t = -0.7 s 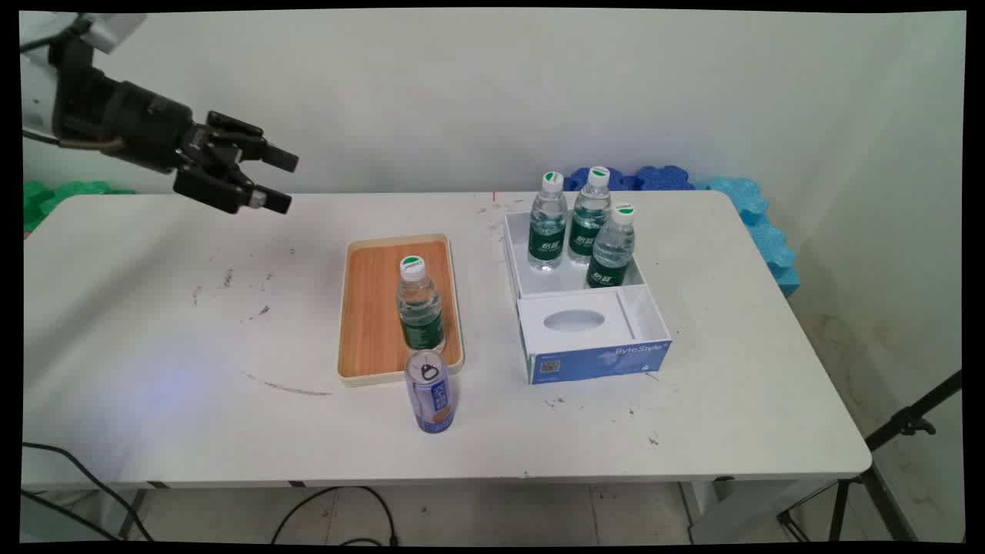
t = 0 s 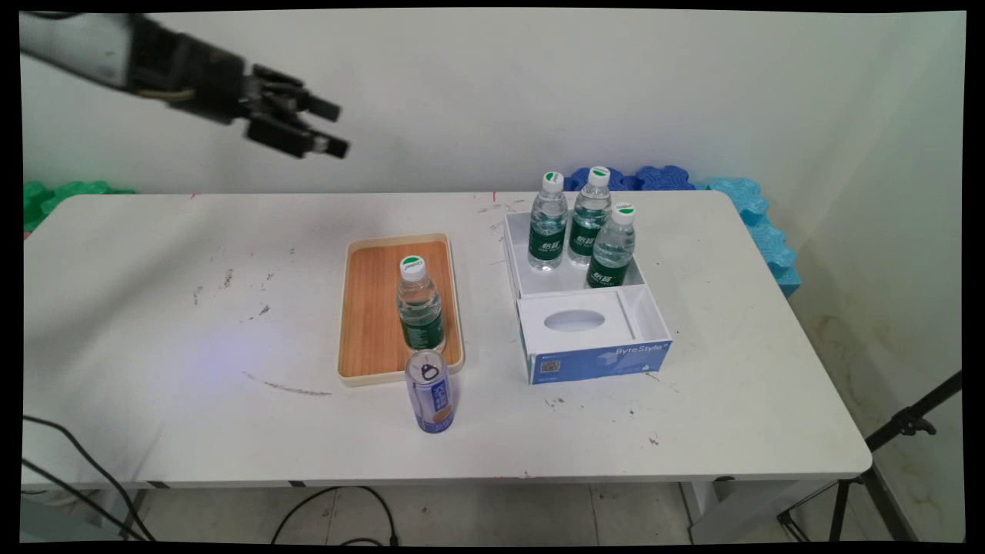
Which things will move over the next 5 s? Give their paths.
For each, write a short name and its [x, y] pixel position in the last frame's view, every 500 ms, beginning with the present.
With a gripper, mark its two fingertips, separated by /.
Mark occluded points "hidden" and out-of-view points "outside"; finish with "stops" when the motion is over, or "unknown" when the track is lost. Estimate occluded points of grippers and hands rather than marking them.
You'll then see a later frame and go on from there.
water bottle with green label: [546, 223] [546, 223] [546, 223] [546, 223] [546, 223] [551, 224] [547, 213] [489, 200] [412, 188] [353, 223] [346, 272]
black robot gripper: [339, 114]/[346, 149] [422, 128]/[434, 165] [482, 153]/[496, 192] [516, 181]/[527, 218] [538, 196]/[548, 233] [550, 205]/[560, 232] [547, 194]/[556, 219] [487, 180]/[495, 207] [409, 166]/[415, 195] [350, 198]/[354, 230] [342, 247]/[346, 279]

